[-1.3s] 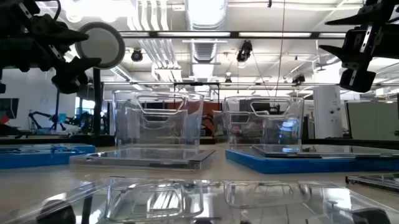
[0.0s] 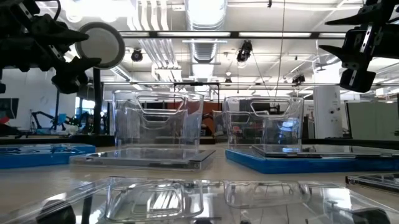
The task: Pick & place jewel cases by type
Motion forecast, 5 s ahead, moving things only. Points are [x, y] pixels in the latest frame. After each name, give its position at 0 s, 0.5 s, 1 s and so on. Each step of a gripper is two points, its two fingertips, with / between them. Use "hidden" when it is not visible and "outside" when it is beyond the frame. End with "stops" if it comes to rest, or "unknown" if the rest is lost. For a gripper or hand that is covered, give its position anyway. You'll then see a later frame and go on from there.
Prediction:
robot's left gripper: [96, 64]/[86, 43] [96, 64]/[86, 43] [101, 68]/[96, 47] [105, 75]/[107, 56] [106, 62]/[106, 42] [117, 29]/[116, 2] [171, 31]/[176, 2] [223, 62]/[236, 33] [249, 131]/[273, 108] [253, 136]/[278, 114] [251, 138]/[276, 116]
robot's right gripper: [325, 26]/[320, 46] [313, 37]/[311, 55] [308, 48]/[308, 64] [355, 105]/[369, 115] [378, 115]/outside [356, 134]/[388, 153] [341, 140]/[368, 163] [337, 136]/[360, 160] [347, 135]/[368, 160] [350, 131]/[368, 156] [352, 122]/[368, 145]

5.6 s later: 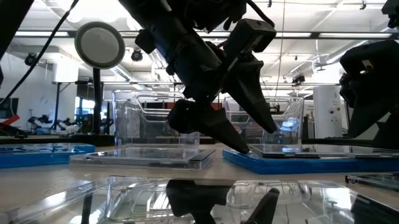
slim black-backed jewel case: [324, 151] [328, 148] [334, 124] [330, 123] [294, 56] [278, 58] [263, 102] [255, 125] [254, 133] [253, 141] [253, 143]
clear plastic bin: [263, 124] [263, 124] [263, 124] [263, 124] [263, 124] [263, 124] [263, 124] [261, 124] [258, 124] [255, 123] [254, 123]
robot's left gripper: [249, 139]/[274, 117] [259, 132]/[283, 110] [261, 131]/[284, 108] [259, 115]/[283, 90] [218, 47]/[236, 24] outside outside outside [121, 2]/outside [69, 75]/[76, 52] [86, 117]/[92, 101]
robot's right gripper: [350, 138]/[367, 159] [340, 126]/[355, 148] [332, 97]/[346, 122] [347, 110]/[348, 111] [330, 52]/[330, 53] [288, 51]/[288, 52] [268, 93]/[268, 93] [232, 92]/[243, 99] [246, 57]/[258, 72] [233, 77]/[253, 96] [199, 140]/[228, 158]

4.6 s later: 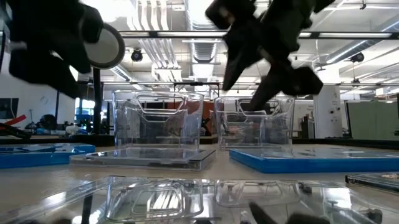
clear jewel case: [146, 157] [147, 157] [147, 157] [140, 142] [148, 126] [173, 98] [224, 51] [262, 56] [253, 124] [251, 139] [251, 139]
blue Blu-ray case: [30, 157] [28, 157] [26, 157] [24, 157] [22, 157] [21, 157] stops
robot's left gripper: [78, 87]/[87, 62] [90, 123]/[94, 111] [91, 156]/[91, 148] [85, 159]/[80, 152] [106, 148]/[105, 139] [107, 148]/[107, 138] [76, 153]/[66, 136] [85, 145]/[83, 123] [115, 131]/[123, 110] [120, 131]/[129, 112] [120, 133]/[123, 111]
robot's right gripper: [224, 98]/[246, 116] [198, 146]/[227, 164] [187, 142]/[214, 160] [172, 104]/[193, 122] [149, 76]/[169, 101] [155, 96]/[172, 116] [220, 72]/[221, 73] [259, 62]/[260, 62] [251, 105]/[263, 112] [324, 59]/[332, 65] outside

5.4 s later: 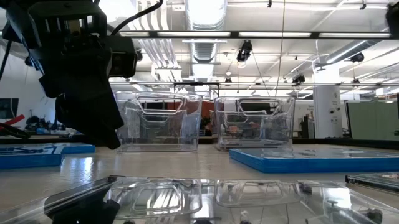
slim black-edged jewel case: [390, 182] [380, 182] [306, 177] [232, 173] [206, 172] [204, 172] [184, 161] [182, 137] [179, 117] [208, 107] [236, 97]
clear-lidded dark jewel case: [209, 204] [204, 204] [171, 203] [138, 203] [130, 202] [130, 202] [130, 202] [129, 202] [127, 202] stops
blue Blu-ray case: [317, 159] [313, 158] [285, 155] [256, 152] [252, 152] [252, 152] [251, 152] stops
robot's left gripper: [115, 134]/[118, 111] [115, 134]/[119, 112] [112, 137]/[117, 115] [111, 140]/[117, 120] [133, 156]/[147, 137] [133, 168]/[139, 157] [135, 188]/[133, 184] [132, 188]/[131, 184] [137, 185]/[138, 179] [150, 176]/[152, 167] [148, 112]/[150, 95]
robot's right gripper: outside outside outside [314, 149]/[329, 173] [314, 125]/[339, 154] [258, 157]/[294, 180] [217, 137]/[243, 156] [204, 82]/[227, 104] [179, 84]/[204, 109] [202, 105]/[208, 110] [230, 91]/[230, 91]

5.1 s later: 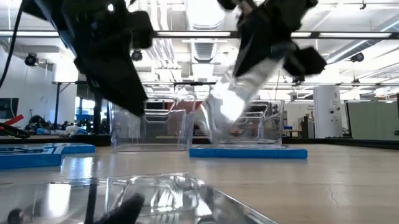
slim black-edged jewel case: [242, 95] [248, 79] [242, 105] [244, 137] stops
clear-lidded dark jewel case: [125, 203] [125, 203] [125, 203] [125, 203] [125, 203] [125, 203] [125, 203] [125, 203] [126, 203] [128, 178] [108, 77]
robot's left gripper: [142, 101]/[145, 85] [148, 32]/[156, 6] [146, 9]/outside [143, 18]/outside [135, 29]/[139, 5] [112, 40]/[106, 18] outside outside outside outside outside
robot's right gripper: [236, 75]/[236, 75] [253, 64]/[253, 64] [242, 103]/[242, 103] [248, 100]/[257, 104] [265, 43]/[277, 57] [266, 30]/[287, 66] [254, 75]/[286, 120] [231, 94]/[275, 153] [231, 147]/[283, 203] [202, 151]/[254, 203] outside/[195, 61]

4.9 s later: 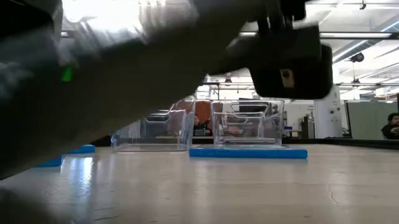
clear-lidded dark jewel case: [109, 78] [102, 74] [95, 69] [182, 87] [261, 9] [252, 78] [248, 109] [244, 134] stops
robot's left gripper: outside outside outside [44, 118]/[45, 74] outside [123, 0]/outside [138, 28]/[145, 8] [123, 40]/[131, 24] [62, 57]/[69, 36] [34, 112]/[50, 92] [35, 112]/[49, 91]
robot's right gripper: outside/[203, 77] outside/[138, 18] [126, 21]/[153, 60] [207, 51]/[207, 51] [269, 2]/[269, 2] [255, 74]/[255, 74] [239, 98]/[247, 103] [272, 77]/[286, 79] [305, 68]/[316, 74] [273, 116]/[294, 128] [289, 101]/[302, 111]

